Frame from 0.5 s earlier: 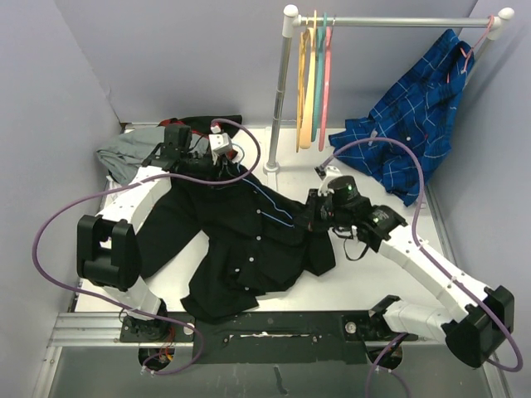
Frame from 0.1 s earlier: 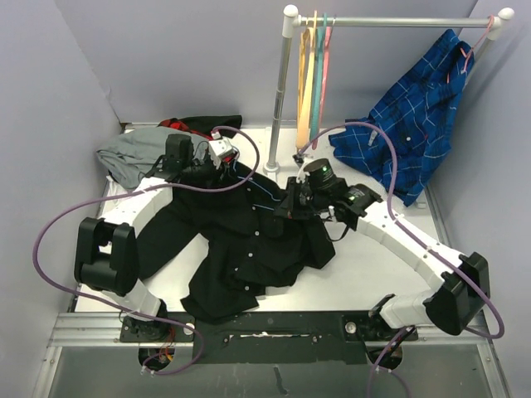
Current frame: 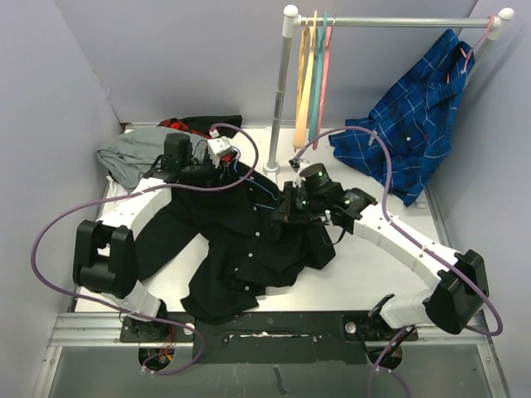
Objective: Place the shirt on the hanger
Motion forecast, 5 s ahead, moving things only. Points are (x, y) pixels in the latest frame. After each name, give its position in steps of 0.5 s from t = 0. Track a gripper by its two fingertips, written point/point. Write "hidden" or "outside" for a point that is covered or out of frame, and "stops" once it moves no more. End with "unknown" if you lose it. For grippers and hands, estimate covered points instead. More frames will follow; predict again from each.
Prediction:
light blue wire hanger: (247, 187) (244, 189) (241, 191) (241, 194) (243, 196) (244, 197) (244, 197) (244, 196) (245, 196) (247, 199) (251, 202)
yellow plastic hanger: (304, 83) (300, 82) (296, 81) stops
robot's left gripper: (235, 174)/(239, 180) (243, 187)/(244, 192) (244, 184)/(245, 189) (244, 189)/(244, 194) (246, 191)/(245, 197) (246, 193)/(246, 199) (247, 192)/(247, 198) (247, 191)/(247, 197) (249, 193)/(249, 199) (249, 194)/(250, 200) (251, 199)/(251, 207)
robot's right gripper: (274, 217)/(275, 217) (263, 203)/(276, 201) (299, 225)/(325, 201) (328, 195)/(351, 180) (296, 219)/(304, 197) (291, 221)/(298, 203) (282, 224)/(283, 219) (275, 223)/(275, 221) (261, 216)/(262, 212) (259, 218)/(262, 210) (266, 222)/(267, 220)

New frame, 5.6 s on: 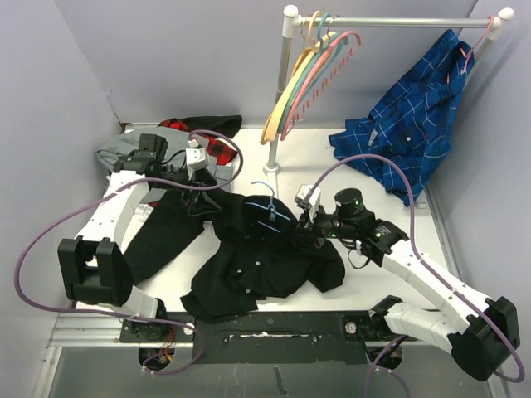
black button-up shirt: (236, 250) (253, 242) (311, 231) (354, 180) (371, 176) (379, 166) (380, 152) (381, 145) (380, 143) (381, 146) (383, 148)
light blue wire hanger: (267, 213) (303, 197) (373, 176) (406, 101) (433, 78) (439, 69) (438, 58) (436, 50) (435, 50) (439, 58) (440, 59)
robot's left gripper: (218, 184)/(221, 208) (188, 172)/(203, 190) (169, 158)/(191, 168) (174, 161)/(195, 170) (175, 157)/(195, 167) (176, 150)/(195, 160) (175, 153)/(195, 159) (176, 155)/(196, 160) (178, 157)/(197, 161) (176, 161)/(196, 165) (156, 168)/(183, 172)
robot's right gripper: (290, 235)/(291, 233) (320, 224)/(321, 223) (381, 211)/(384, 211) (410, 143)/(413, 143) (424, 129)/(427, 129) (431, 115)/(434, 115) (428, 104)/(431, 104) (427, 91)/(430, 91) (423, 90)/(426, 91) (421, 95)/(460, 99) (417, 91)/(460, 100)

